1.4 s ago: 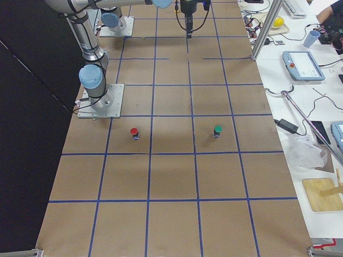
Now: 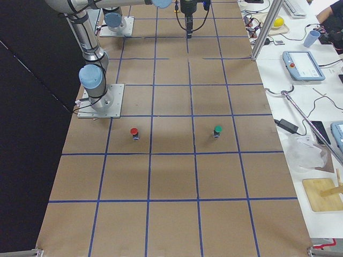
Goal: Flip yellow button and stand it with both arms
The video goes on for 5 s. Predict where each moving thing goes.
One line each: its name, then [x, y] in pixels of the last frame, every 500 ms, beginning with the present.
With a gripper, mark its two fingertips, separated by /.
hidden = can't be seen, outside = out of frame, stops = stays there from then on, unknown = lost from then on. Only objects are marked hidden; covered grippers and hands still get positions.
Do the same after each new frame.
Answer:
robot's left gripper: outside outside outside outside outside/[175, 4] outside/[175, 4] outside/[176, 4] [179, 1]/[178, 7] stops

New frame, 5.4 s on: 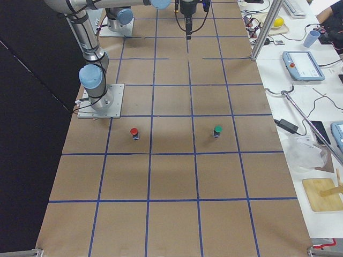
yellow push button: hidden hidden hidden [183, 22] [183, 17] [183, 12] [182, 8] [183, 3] [184, 1] [184, 0] hidden
robot's left gripper: [178, 5]/[177, 7] [179, 5]/[178, 7] [184, 9]/[184, 11] [185, 16]/[184, 17] [181, 20]/[181, 18] [181, 12]/[182, 7] [183, 7]/[184, 1] [185, 1]/outside outside stops
robot's right gripper: [188, 28]/[189, 39] [188, 28]/[189, 39] [188, 28]/[189, 39] [189, 29]/[189, 40] [193, 35]/[192, 50] [193, 36]/[187, 54] [193, 21]/[185, 39] [203, 8]/[197, 26] [197, 10]/[189, 26] [193, 3]/[187, 19] outside/[185, 9]

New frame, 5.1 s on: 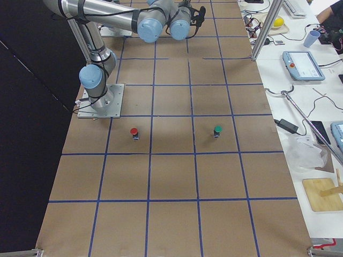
yellow push button: hidden hidden hidden hidden hidden hidden hidden hidden [176, 39] [174, 49] [171, 67]
robot's left gripper: outside outside outside outside outside outside outside outside outside [193, 1]/outside [186, 1]/[191, 3]
robot's right gripper: outside/[185, 8] outside/[183, 3] outside/[184, 3] outside/[184, 3] outside outside outside [179, 1]/[177, 9] [177, 28]/[176, 35] [175, 46]/[178, 52] [170, 65]/[175, 70]

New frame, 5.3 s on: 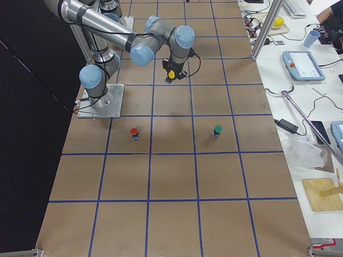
yellow push button: [170, 77] [172, 90] [173, 101] [174, 111] [175, 125] [176, 129] [176, 130] stops
robot's left gripper: outside/[188, 1] outside outside outside stops
robot's right gripper: [169, 76]/[174, 80] [170, 90]/[177, 91] [169, 101]/[176, 101] [171, 114]/[178, 114] [172, 127]/[179, 126] [173, 129]/[180, 127] [173, 130]/[179, 127] [173, 131]/[177, 127] [173, 132]/[176, 127] stops

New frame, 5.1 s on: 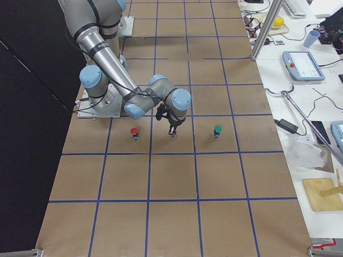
robot's right gripper: [172, 132]/[174, 126] [171, 134]/[174, 126] [172, 135]/[177, 122] [172, 126]/[179, 113] [167, 105]/[179, 95] [173, 76]/[191, 72] [179, 57]/[197, 60] [183, 45]/[194, 55] [193, 30]/[197, 42] stops

